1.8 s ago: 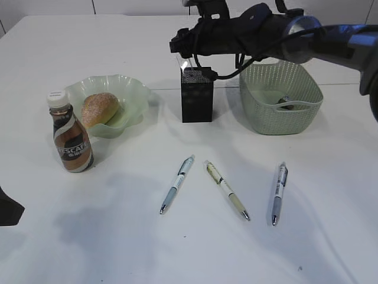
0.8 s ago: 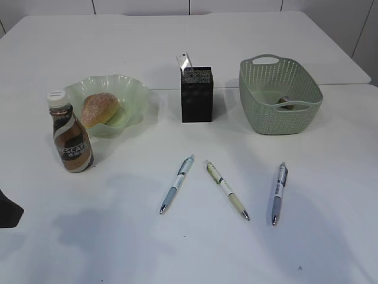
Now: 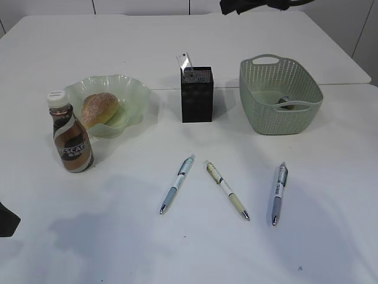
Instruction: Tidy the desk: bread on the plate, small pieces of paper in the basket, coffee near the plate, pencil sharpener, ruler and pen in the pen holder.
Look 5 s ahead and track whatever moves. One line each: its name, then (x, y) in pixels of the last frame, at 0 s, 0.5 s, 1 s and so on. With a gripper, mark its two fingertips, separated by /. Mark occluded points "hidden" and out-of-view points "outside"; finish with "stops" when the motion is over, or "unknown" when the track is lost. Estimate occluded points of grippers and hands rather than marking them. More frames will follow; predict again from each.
robot's left gripper: outside/(10, 225) outside/(10, 226) outside/(10, 226) outside/(15, 214) outside/(15, 213) outside/(16, 213) outside/(17, 212) outside/(17, 211) stops
robot's right gripper: (228, 11)/(241, 11) (248, 16)/(255, 15) outside outside (337, 78)/(346, 75) (338, 156)/(348, 155) (310, 179)/(322, 180) (287, 179)/(308, 186) (285, 165)/(305, 172) (283, 176)/(303, 183) (270, 175)/(290, 181)

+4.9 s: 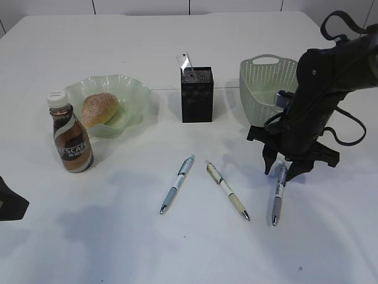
grey and white pen: (279, 193) (279, 193) (279, 193) (279, 193) (279, 193) (278, 194) (278, 194) (278, 185) (273, 154) (255, 101) (236, 63)
robot's right gripper: (269, 171)/(288, 178) (273, 175)/(292, 181) (271, 179)/(290, 185) (273, 180)/(288, 185) (273, 183)/(285, 186) (276, 183)/(282, 185) (276, 183)/(282, 184) (276, 173)/(282, 175) (270, 150)/(276, 150) (250, 85)/(255, 85) (232, 52)/(237, 52)

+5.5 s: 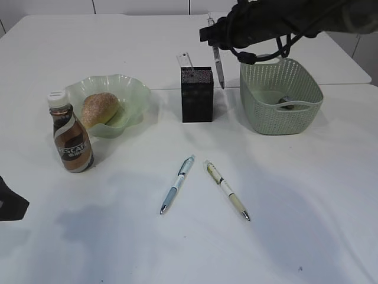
grey and white pen: (216, 51) (198, 42) (196, 63) (193, 78) (191, 84) stops
robot's right gripper: (213, 41)/(218, 41) (198, 30)/(202, 30) (196, 52)/(200, 52) (188, 61)/(199, 60) (181, 49)/(195, 47) (203, 66)/(219, 64) (224, 100)/(240, 97) (227, 100)/(243, 98) (218, 117)/(234, 113) (233, 140)/(250, 135) (245, 184)/(262, 176)

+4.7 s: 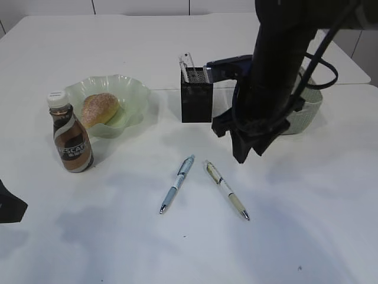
yellow-green and white pen: (227, 190) (227, 190) (227, 190) (227, 190) (227, 190) (227, 190) (227, 190) (227, 190) (227, 190) (225, 184) (219, 133)
robot's right gripper: (239, 160)/(256, 153) (232, 172)/(249, 165) (224, 178)/(241, 170) (216, 179)/(233, 172) (217, 187)/(233, 179) (212, 179)/(228, 172) (213, 187)/(229, 180) (216, 189)/(228, 183) (219, 188)/(225, 185) (221, 187)/(225, 185) (216, 141)/(220, 139)

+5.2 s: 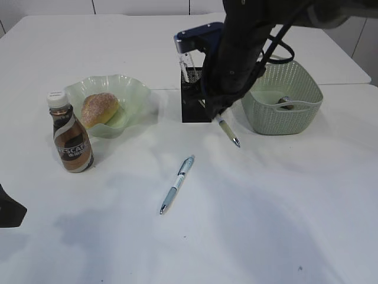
yellow-green and white pen: (217, 117) (205, 62) (209, 21) (200, 34) (196, 45) (199, 48) (200, 61) (198, 71) (196, 82) (195, 85) (195, 85)
robot's right gripper: (213, 115)/(217, 113) (202, 61)/(206, 60) (206, 17)/(210, 15) (198, 34)/(202, 33) (194, 37)/(198, 36) (199, 46)/(203, 45) (201, 59)/(206, 57) (198, 63)/(212, 59) (213, 42)/(228, 38) (226, 71)/(243, 70) (218, 88)/(234, 90)

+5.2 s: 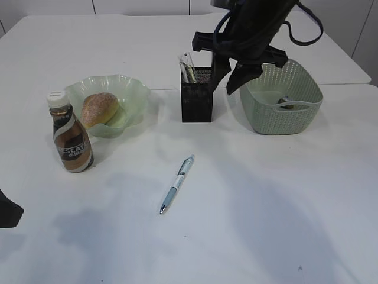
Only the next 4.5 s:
robot's right gripper: (212, 89)/(228, 91) (186, 99)/(203, 103) (180, 116)/(197, 121) (169, 140)/(185, 146) (177, 151)/(192, 156) (175, 161)/(190, 166) (173, 171)/(188, 177) (171, 170)/(186, 175) (172, 172)/(186, 177) (172, 173)/(187, 178)

